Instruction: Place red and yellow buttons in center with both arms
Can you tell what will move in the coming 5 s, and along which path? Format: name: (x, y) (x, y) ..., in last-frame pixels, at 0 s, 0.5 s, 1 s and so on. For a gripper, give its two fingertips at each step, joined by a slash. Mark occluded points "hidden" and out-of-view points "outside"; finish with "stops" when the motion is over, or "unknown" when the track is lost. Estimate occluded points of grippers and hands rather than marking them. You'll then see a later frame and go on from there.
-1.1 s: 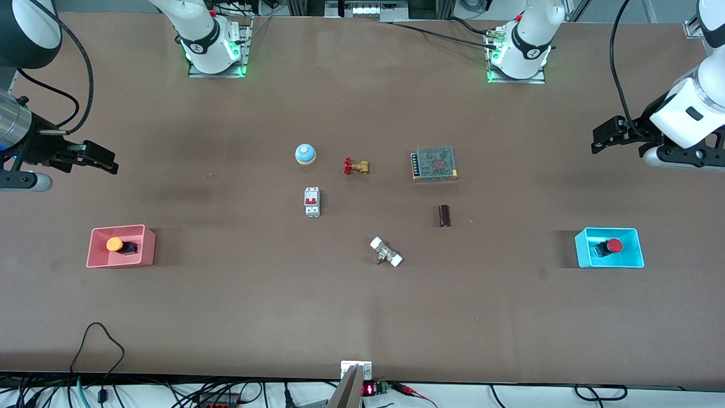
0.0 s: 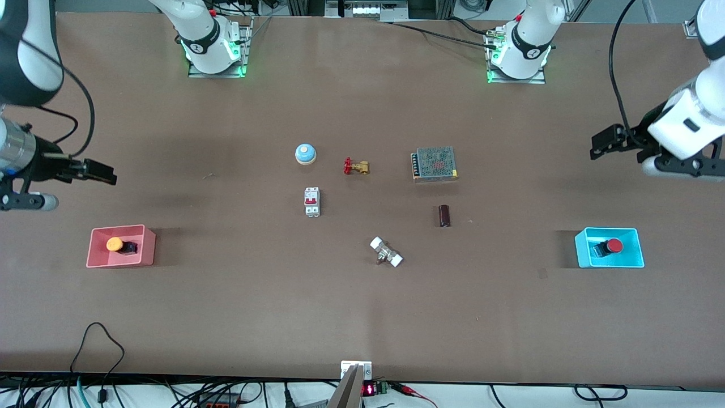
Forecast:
red push button: (609, 247) (609, 247) (609, 247) (609, 247) (609, 247) (609, 247) (609, 247) (615, 246) (622, 240) (577, 231) (532, 222)
robot's left gripper: (593, 156)/(636, 159) (621, 205)/(661, 205) (620, 247)/(658, 249) (599, 244)/(631, 244) (594, 246)/(625, 246) (594, 248)/(623, 248) (595, 253)/(615, 253) (600, 254)/(612, 254) (624, 248)/(637, 249) (546, 235)/(559, 235) (500, 225)/(512, 226)
robot's right gripper: (71, 180)/(112, 182) (72, 213)/(110, 215) (79, 238)/(115, 238) (88, 251)/(122, 252) (96, 250)/(130, 249) (97, 248)/(131, 247) (104, 250)/(137, 246) (102, 250)/(134, 245) (108, 250)/(131, 246) (114, 250)/(127, 247) (110, 247)/(123, 244)

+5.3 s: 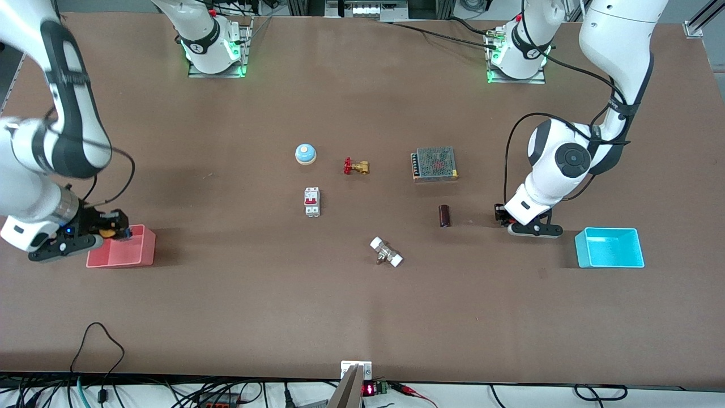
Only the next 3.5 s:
yellow push button: (113, 232) (185, 221) (243, 213) (250, 211) stops
robot's left gripper: (501, 223)/(513, 224) (499, 220)/(516, 221) (498, 223)/(528, 224) (522, 218)/(557, 219) (570, 185)/(613, 192) (587, 193)/(630, 203) (593, 190)/(640, 197) (591, 155)/(637, 160)
robot's right gripper: (108, 236)/(122, 232) (190, 218)/(203, 216) (237, 218)/(249, 216) (243, 217)/(255, 215) (232, 219)/(261, 214) (160, 211)/(196, 211) (62, 156)/(106, 162) (59, 150)/(103, 155)

